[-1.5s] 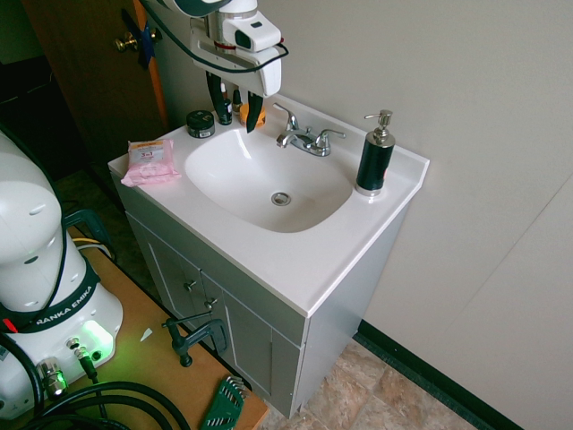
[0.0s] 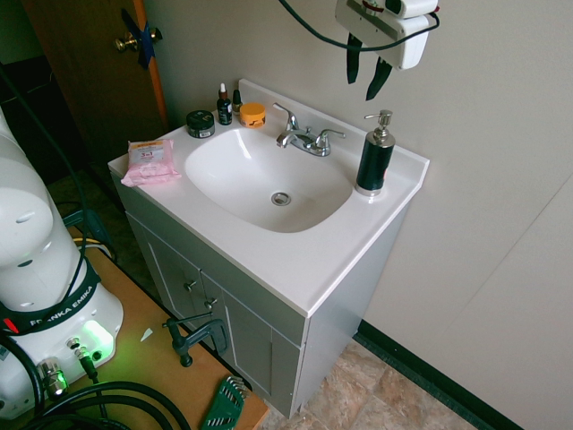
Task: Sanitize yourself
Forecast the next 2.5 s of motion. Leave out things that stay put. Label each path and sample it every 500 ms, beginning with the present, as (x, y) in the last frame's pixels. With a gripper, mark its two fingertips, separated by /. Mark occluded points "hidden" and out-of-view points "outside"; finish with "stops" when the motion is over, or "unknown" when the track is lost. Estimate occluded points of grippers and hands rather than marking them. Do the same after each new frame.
gripper: (372, 97)/(352, 78) (391, 106)/(382, 96) (390, 105)/(388, 102) (388, 109)/(388, 109) (385, 116)/(385, 116) (346, 98)/(346, 98)

